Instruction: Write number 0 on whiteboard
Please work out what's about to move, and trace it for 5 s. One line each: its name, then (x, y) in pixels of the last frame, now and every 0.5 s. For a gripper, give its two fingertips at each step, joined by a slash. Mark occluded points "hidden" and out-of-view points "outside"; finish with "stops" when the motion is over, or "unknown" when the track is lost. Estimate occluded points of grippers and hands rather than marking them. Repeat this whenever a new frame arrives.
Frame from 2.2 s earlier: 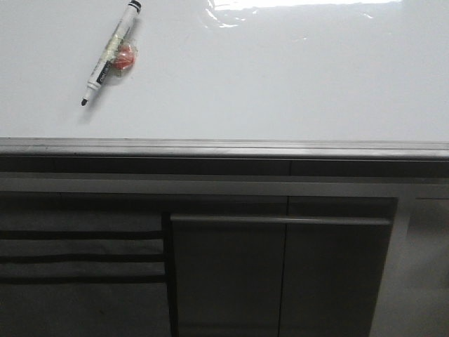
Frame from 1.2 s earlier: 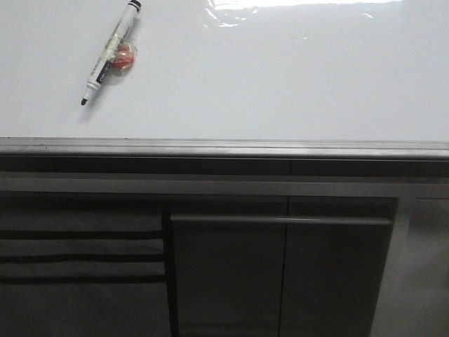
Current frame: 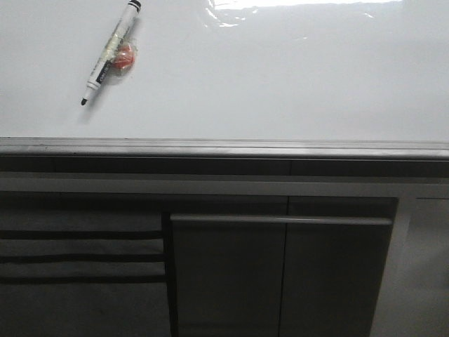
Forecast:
white marker with taped red magnet: (112, 53) (116, 54) (119, 54) (118, 44) (160, 47) (202, 57) (212, 56) (216, 53) (216, 53) (260, 28) (304, 3)
left gripper: outside outside outside (110, 77)/(102, 74) (115, 110)/(118, 87) (136, 142)/(147, 109) (148, 142)/(160, 110) (153, 138)/(166, 105) (152, 140)/(165, 107) outside outside
right gripper: outside outside outside outside outside (283, 58)/(288, 35) (272, 58)/(278, 38) (251, 58)/(261, 42) (248, 54)/(260, 41) outside outside

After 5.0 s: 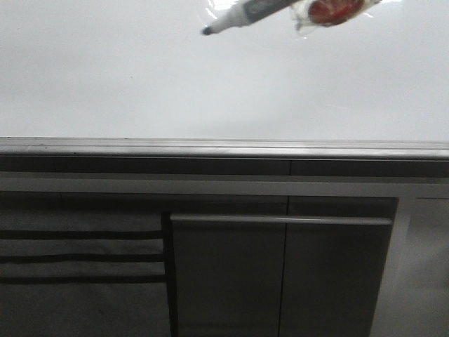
white marker with taped red magnet: (305, 2) (316, 21) (327, 39) (338, 58) (327, 59) (321, 45) (289, 10) (272, 6) (255, 2) (201, 16) (136, 34)
left gripper: outside outside outside outside outside outside outside outside (220, 72)/(216, 39) (188, 64)/(180, 56) (148, 55)/(134, 78)
right gripper: outside outside outside (344, 49)/(358, 60) (332, 50)/(346, 60) (332, 35)/(345, 45) (314, 2)/(326, 11) outside outside outside outside

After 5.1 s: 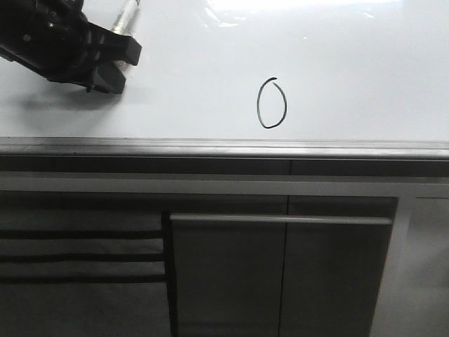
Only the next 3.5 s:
white marker with taped red magnet: (118, 39) (137, 51) (136, 58) (135, 64) stops
left gripper: (136, 52)/(121, 84) (153, 51)/(140, 90) outside outside outside outside outside outside

